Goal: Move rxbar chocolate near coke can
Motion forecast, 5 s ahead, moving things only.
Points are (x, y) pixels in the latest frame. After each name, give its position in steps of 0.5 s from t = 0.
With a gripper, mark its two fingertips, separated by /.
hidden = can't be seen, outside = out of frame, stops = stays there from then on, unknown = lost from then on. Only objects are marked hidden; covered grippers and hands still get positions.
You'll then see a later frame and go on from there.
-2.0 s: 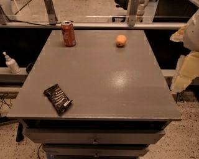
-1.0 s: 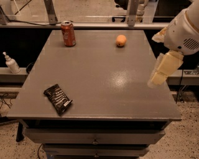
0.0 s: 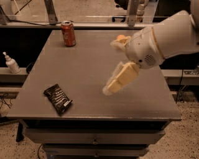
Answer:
black chocolate rxbar: (58, 99) (58, 99) (58, 99) (58, 99) (58, 99) (58, 99) (58, 99) (58, 98) (58, 93) stops
robot gripper with cream fingers: (111, 44)/(104, 93) (108, 42)/(101, 92) (100, 47)/(93, 95) (91, 55)/(82, 100) (81, 64)/(71, 105) (76, 70)/(62, 112) (72, 77)/(55, 120) (67, 82)/(54, 113) (63, 89)/(58, 99) (63, 92)/(61, 96) (64, 91)/(63, 93)

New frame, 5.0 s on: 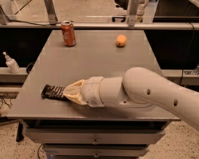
black chocolate rxbar: (58, 93) (58, 93) (58, 93) (58, 93) (58, 93) (58, 93) (58, 94) (64, 88) (69, 84) (77, 73) (79, 68)
robot gripper with cream fingers: (64, 91)/(63, 93) (66, 86)/(63, 93) (68, 81)/(59, 99) (77, 71)/(58, 112) (77, 72)/(58, 111) (72, 78)/(58, 106) (67, 86)/(60, 99) (69, 84)/(64, 93) (68, 82)/(67, 85) (76, 70)/(75, 72) (78, 65)/(77, 68)

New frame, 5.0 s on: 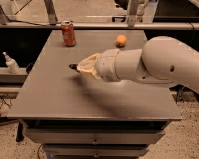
black chocolate rxbar: (79, 68) (86, 62) (88, 58) (89, 56) (90, 53) (86, 53) (82, 56) (79, 52) (77, 46) (74, 43) (73, 40)
robot gripper with cream fingers: (78, 65)/(77, 68) (85, 59)/(84, 62) (88, 55)/(87, 58) (89, 53)/(88, 55) (90, 50)/(90, 52) (87, 48)/(86, 50) (83, 46)/(82, 48) (80, 42)/(79, 44) (76, 36)/(76, 38) (74, 33)/(74, 35) (72, 30)/(72, 32)

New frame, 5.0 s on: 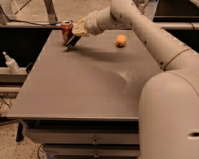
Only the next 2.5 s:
black chocolate rxbar: (73, 40) (76, 42) (78, 43) (80, 46) (80, 48) (80, 48)
robot gripper with cream fingers: (72, 30)/(72, 32) (77, 34)/(77, 36) (81, 37)/(81, 39) (84, 37)/(83, 46) (89, 31)/(85, 59) (99, 25)/(91, 59)

